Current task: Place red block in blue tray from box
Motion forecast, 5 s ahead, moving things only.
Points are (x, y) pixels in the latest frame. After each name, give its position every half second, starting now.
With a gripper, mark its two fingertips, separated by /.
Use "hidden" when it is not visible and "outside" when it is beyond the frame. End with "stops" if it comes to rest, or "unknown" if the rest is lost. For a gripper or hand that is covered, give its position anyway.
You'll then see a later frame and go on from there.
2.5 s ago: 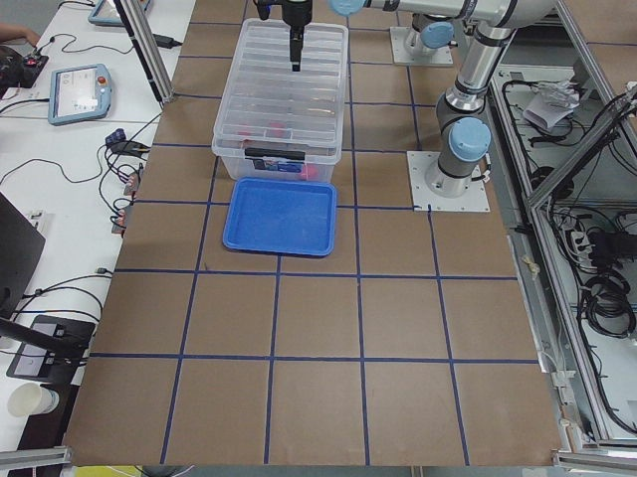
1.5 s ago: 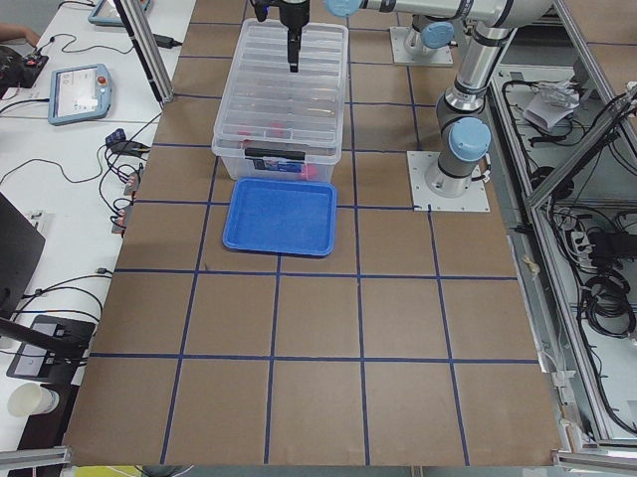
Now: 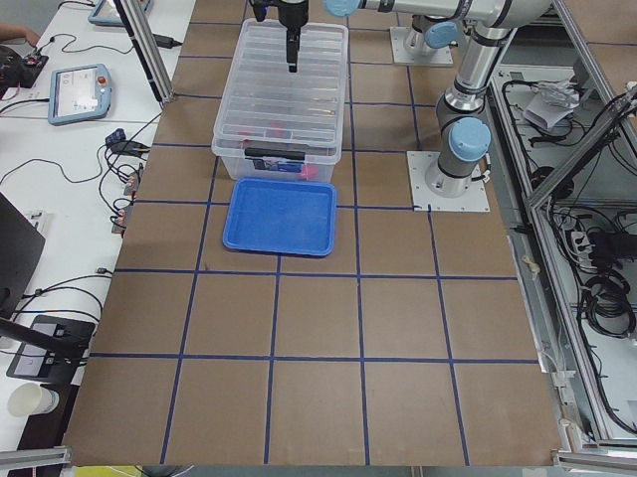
clear plastic box lid: (286, 86) (287, 77) (288, 68) (289, 60) (290, 51) (291, 47) (292, 44) stops
robot's left gripper: (293, 72)/(295, 52) (293, 72)/(295, 52) (292, 65)/(294, 46) (290, 68)/(292, 48) (293, 86)/(294, 66) (282, 103)/(286, 83) (279, 121)/(284, 101) (282, 136)/(283, 116) (283, 148)/(283, 129) (286, 154)/(285, 135) (285, 160)/(284, 141)
robot's right gripper: (293, 30)/(296, 14) (294, 25)/(296, 9) (293, 14)/outside (293, 12)/outside (294, 8)/outside outside outside outside stops

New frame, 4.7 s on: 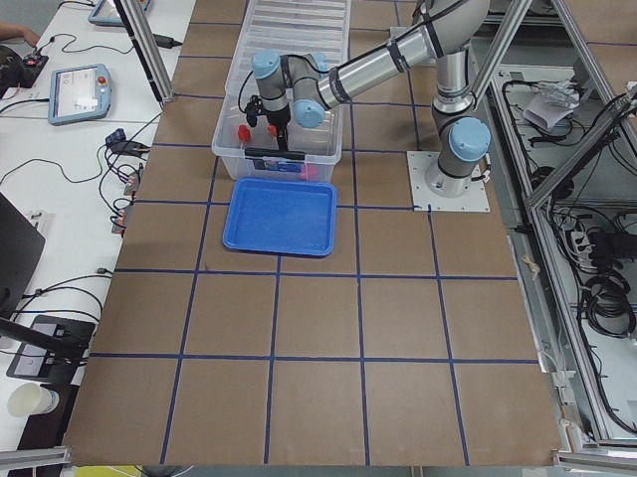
red block: hidden hidden hidden hidden hidden hidden hidden (267, 117) (267, 136) (268, 168) (276, 197)
robot's left gripper: (286, 157)/(285, 138) (285, 160)/(285, 142) (286, 162)/(286, 144) (287, 163)/(288, 149) (286, 164)/(287, 149) (287, 161)/(287, 153) (281, 152)/(281, 146) (276, 130)/(277, 123) (273, 127)/(273, 120) (279, 187)/(280, 178) (288, 214)/(289, 206)

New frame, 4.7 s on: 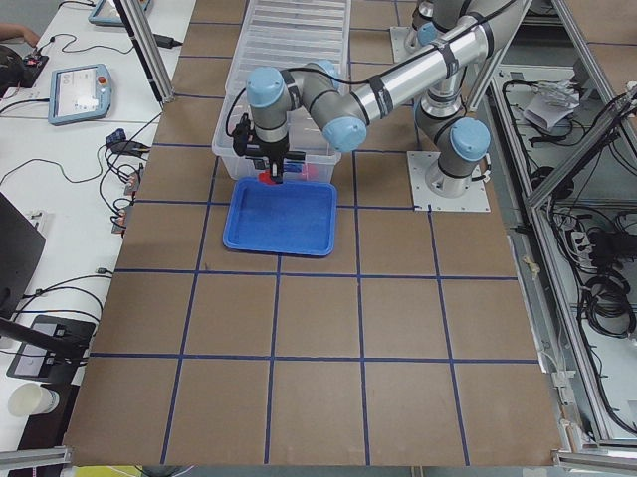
red block: (269, 178) (279, 206) (283, 217) stops
clear plastic box lid: (293, 42) (293, 42) (293, 42) (293, 42) (292, 44) (290, 57) (288, 71) (286, 82) stops
robot's left gripper: (281, 201)/(282, 192) (289, 218)/(289, 208) (279, 221)/(282, 199) (273, 183)/(278, 158) (280, 124)/(286, 105) (293, 89)/(295, 71) (292, 90)/(291, 71) (296, 90)/(293, 70) (292, 84)/(291, 64) (293, 80)/(292, 60) (295, 79)/(294, 59)
robot's right gripper: outside outside outside outside outside (306, 7)/outside (301, 20)/(301, 4) (298, 23)/(297, 7) outside outside outside

